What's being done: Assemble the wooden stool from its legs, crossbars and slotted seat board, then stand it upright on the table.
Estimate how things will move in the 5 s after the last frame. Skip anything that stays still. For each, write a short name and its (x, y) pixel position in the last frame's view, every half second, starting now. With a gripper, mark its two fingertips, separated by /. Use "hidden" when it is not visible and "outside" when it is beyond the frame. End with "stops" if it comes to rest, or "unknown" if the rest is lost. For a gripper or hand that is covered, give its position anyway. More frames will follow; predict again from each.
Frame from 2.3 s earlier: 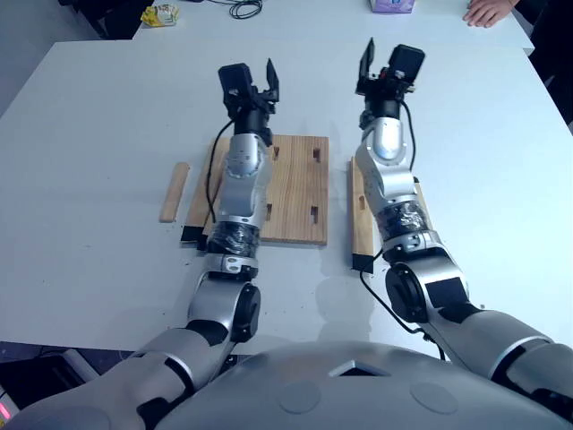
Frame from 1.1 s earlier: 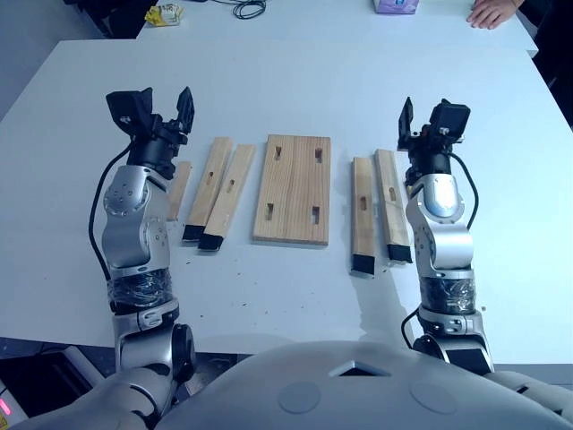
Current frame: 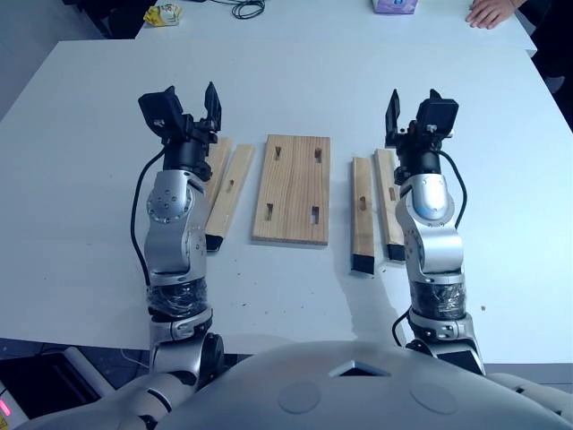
plain wooden crossbar: hidden hidden (175, 192) (175, 192) (176, 192) (177, 192) (192, 142) (234, 63) (287, 107) (309, 135) (312, 144)
left gripper: (173, 85)/(211, 82) (181, 94)/(217, 93) (141, 133)/(174, 137) (161, 174)/(190, 179) (165, 180)/(188, 183) (168, 186)/(186, 187) (182, 141)/(199, 143) (222, 63)/(239, 70) (276, 104)/(288, 120) (299, 131)/(307, 152) (303, 139)/(310, 161)
right gripper: (395, 89)/(432, 89) (389, 90)/(425, 91) (391, 87)/(427, 85) (391, 94)/(426, 91) (392, 94)/(427, 92) (392, 95)/(428, 93) (371, 92)/(403, 89) (328, 95)/(346, 85) (326, 107)/(338, 87) (323, 123)/(326, 99) (315, 135)/(313, 114)

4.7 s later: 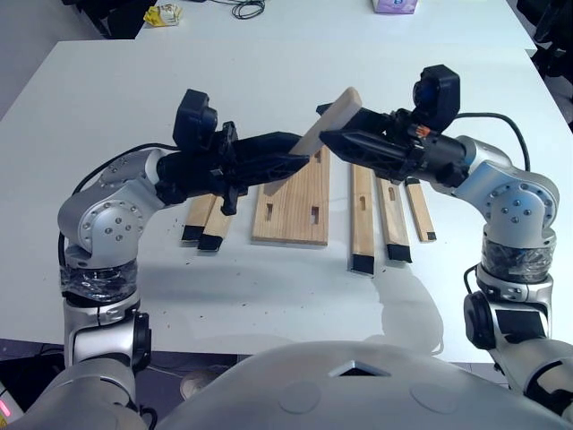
plain wooden crossbar: (312, 142) (312, 146) (312, 150) (331, 146) (382, 150) (408, 169) (405, 174) (403, 176) stops
left gripper: (303, 137)/(310, 159) (303, 141)/(310, 163) (304, 144)/(310, 167) (291, 130)/(299, 162) (251, 93)/(270, 115) (254, 69)/(282, 73) (260, 76)/(289, 80) stops
right gripper: (319, 134)/(316, 109) (313, 136)/(311, 117) (307, 138)/(306, 125) (326, 135)/(328, 123) (374, 148)/(377, 133) (400, 170)/(401, 155) (398, 176)/(398, 161) (395, 179)/(395, 164) stops

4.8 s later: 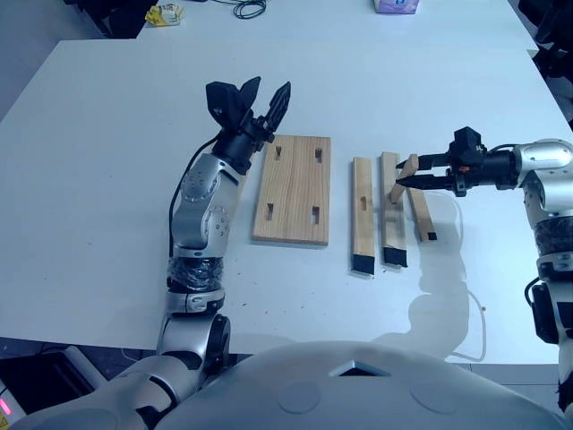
left gripper: (261, 76)/(290, 82) (261, 78)/(290, 84) (261, 79)/(290, 85) (261, 80)/(290, 86) (261, 81)/(290, 87) (254, 82)/(283, 88) (256, 91)/(284, 97) (263, 93)/(290, 99) (261, 92)/(287, 98) (260, 95)/(286, 100) (236, 96)/(264, 96)
right gripper: (396, 181)/(396, 167) (394, 182)/(396, 167) (397, 183)/(399, 168) (399, 185)/(401, 170) (397, 186)/(397, 171) (396, 199)/(400, 175) (415, 168)/(421, 137) (363, 152)/(376, 122) (422, 79)/(438, 50) (367, 145)/(381, 125) (400, 151)/(417, 132)

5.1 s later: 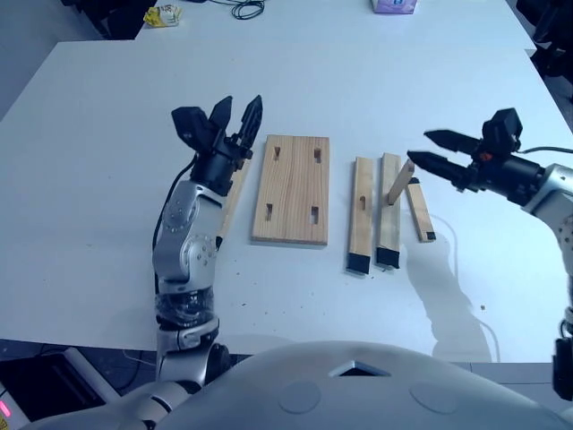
plain wooden crossbar: (400, 182) (399, 182) (396, 178) (395, 165) (397, 164) (383, 177) (365, 193) (397, 173) (413, 169) (403, 167) (411, 79)
wooden leg with black tip: (389, 210) (389, 209) (388, 205) (389, 193) (389, 193) (390, 193) (390, 193) (400, 196) (399, 198) (388, 194) (369, 111)
left gripper: (231, 96)/(260, 95) (196, 104)/(224, 94) (196, 106)/(222, 96) (193, 109)/(219, 99) (193, 111)/(219, 102) (194, 112)/(219, 103) (195, 113)/(220, 103) (196, 115)/(221, 105) (196, 115)/(221, 103) (196, 119)/(221, 108) (254, 81)/(271, 71)
right gripper: (406, 152)/(424, 133) (411, 260)/(409, 232) (375, 248)/(383, 224) (380, 207)/(393, 188) (376, 204)/(395, 190) (378, 203)/(399, 188) (382, 202)/(402, 185) (387, 206)/(406, 190) (392, 221)/(416, 208) (390, 215)/(411, 204) (373, 142)/(390, 133)

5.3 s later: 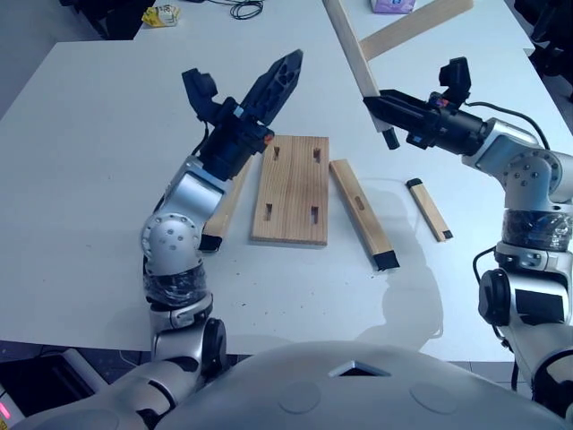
plain wooden crossbar: (416, 26) (400, 17) (381, 57) (376, 72) (356, 75) (309, 87) (278, 125) (282, 154) (286, 170) (286, 185) (296, 189)
wooden leg with black tip: (357, 61) (341, 62) (301, 102) (301, 124) (291, 122) (258, 119) (220, 133) (221, 153) (226, 165) (228, 176) (238, 183)
left gripper: (288, 58)/(301, 49) (295, 59)/(310, 50) (305, 84)/(317, 83) (305, 95)/(310, 101) (292, 93)/(298, 97) (258, 95)/(267, 103) (230, 113)/(239, 134) (237, 136)/(241, 160) (243, 149)/(245, 175) (247, 163)/(246, 189) (256, 170)/(258, 196)
right gripper: (363, 99)/(377, 90) (360, 113)/(374, 93) (347, 165)/(351, 137) (348, 178)/(350, 149) (344, 175)/(345, 144) (361, 172)/(365, 135) (391, 147)/(408, 113) (407, 138)/(431, 108) (410, 133)/(435, 103) (406, 133)/(431, 105) (400, 136)/(425, 108)

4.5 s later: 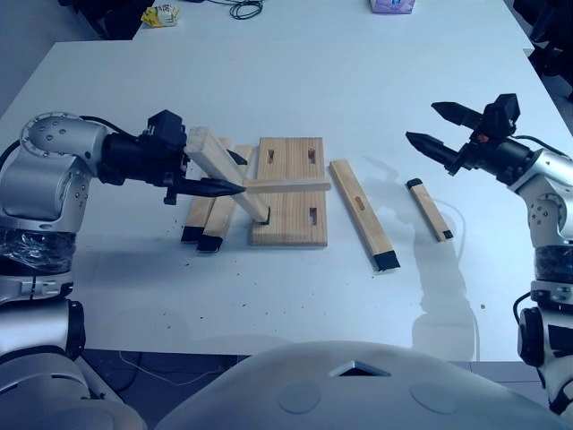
plain wooden crossbar: (286, 185) (296, 189) (306, 193) (309, 191) stops
wooden leg with black tip: (228, 176) (238, 183) (249, 189) (252, 188) stops
wooden leg with black tip: (207, 189) (208, 190) (210, 191) (209, 190) (207, 189) (206, 188) (206, 187) (203, 186) (199, 185) (195, 184) (212, 74)
slotted wooden seat board: (290, 192) (297, 192) (303, 193) (304, 190) stops
left gripper: (247, 163)/(246, 189) (256, 170)/(258, 196) (266, 176)/(269, 203) (260, 190)/(264, 216) (246, 201)/(253, 228) (229, 186)/(243, 213) (202, 183)/(226, 196) (186, 183)/(218, 187) (185, 187)/(213, 192) (180, 189)/(203, 193) (210, 71)/(232, 73)
right gripper: (406, 133)/(431, 105) (400, 136)/(425, 108) (395, 138)/(420, 112) (395, 138)/(419, 112) (391, 148)/(417, 124) (385, 161)/(411, 139) (386, 153)/(412, 134) (383, 149)/(411, 133) (383, 149)/(413, 137) (386, 146)/(417, 139) (380, 84)/(409, 76)

